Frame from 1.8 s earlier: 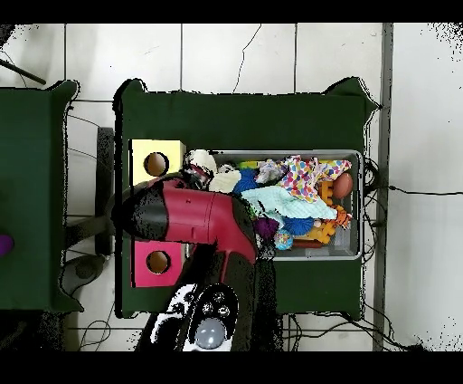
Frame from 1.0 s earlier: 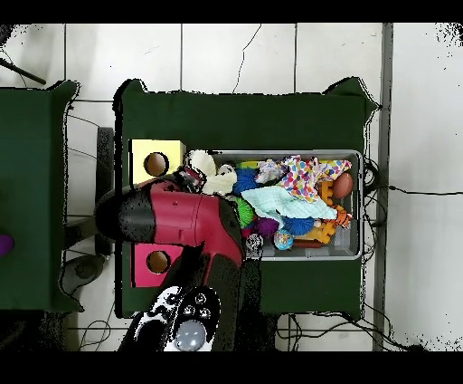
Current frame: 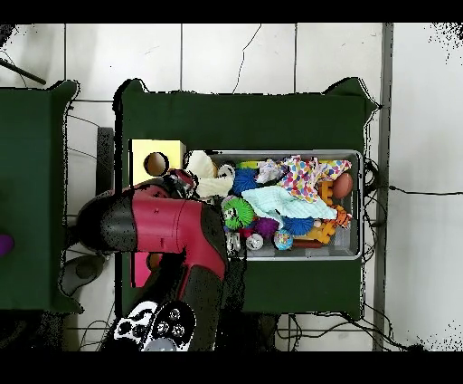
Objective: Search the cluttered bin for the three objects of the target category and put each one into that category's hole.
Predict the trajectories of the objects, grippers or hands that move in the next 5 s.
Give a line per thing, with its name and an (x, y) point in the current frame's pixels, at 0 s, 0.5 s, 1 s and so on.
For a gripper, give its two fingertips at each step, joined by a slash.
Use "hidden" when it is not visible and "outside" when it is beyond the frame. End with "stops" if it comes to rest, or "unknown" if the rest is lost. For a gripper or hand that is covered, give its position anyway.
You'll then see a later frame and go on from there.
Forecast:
cream cloth: (206, 178) (205, 178) (205, 178) (204, 179) (203, 180) (200, 182) (198, 184) (202, 184) stops
gripper: (186, 185)/(191, 177) (183, 185)/(188, 178) (185, 186)/(190, 179) (184, 189)/(189, 182) (184, 191)/(189, 184) (174, 194)/(179, 187) (169, 196)/(174, 189) (167, 197)/(175, 187) (166, 197)/(175, 185) (166, 196)/(176, 184) (178, 191)/(188, 180)

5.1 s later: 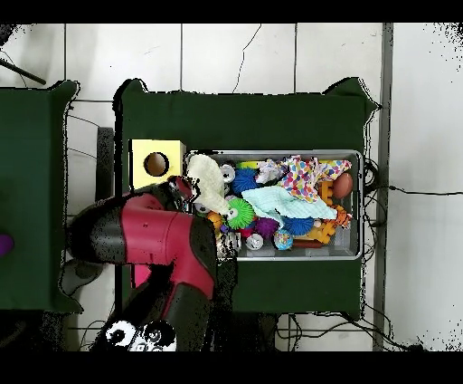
gripper: (180, 190)/(191, 180) (191, 183)/(202, 173) (180, 185)/(190, 175) (177, 187)/(187, 176) (179, 189)/(189, 178) (180, 190)/(190, 180) (178, 192)/(188, 182) (175, 193)/(184, 183) (175, 195)/(184, 184) (176, 194)/(185, 184) (179, 195)/(189, 185)

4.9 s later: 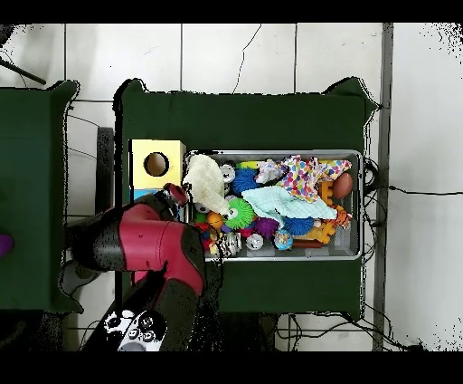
gripper: (178, 195)/(188, 184) (184, 196)/(194, 186) (181, 197)/(191, 187) (176, 198)/(185, 188) (177, 198)/(186, 188) (178, 197)/(187, 187) (180, 194)/(185, 190) (180, 194)/(185, 189) (179, 194)/(183, 189) (174, 198)/(178, 193) (171, 200)/(175, 195)

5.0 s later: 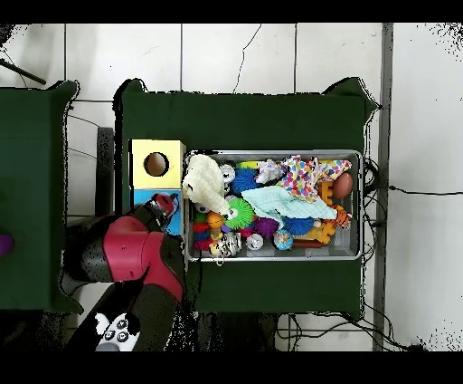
gripper: (171, 200)/(175, 195) (173, 200)/(177, 196) (172, 202)/(180, 193) (171, 203)/(179, 193) (170, 202)/(179, 193) (170, 205)/(180, 195) (167, 203)/(177, 194) (168, 203)/(178, 193) (176, 199)/(186, 190) stops

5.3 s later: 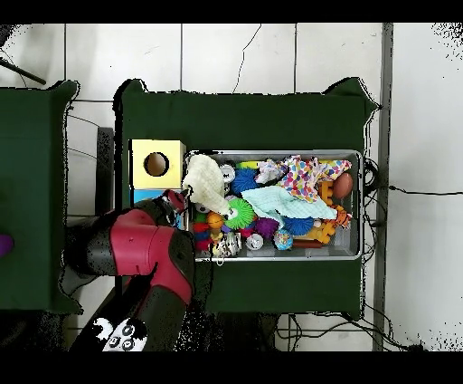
gripper: (179, 200)/(188, 191) (178, 203)/(187, 194) (181, 201)/(185, 198) (181, 201)/(185, 198) (180, 202)/(183, 198) (174, 199)/(178, 195) (174, 198)/(178, 194) (178, 202)/(182, 199) (178, 200)/(181, 196) (174, 194)/(176, 190) (170, 190)/(173, 187)

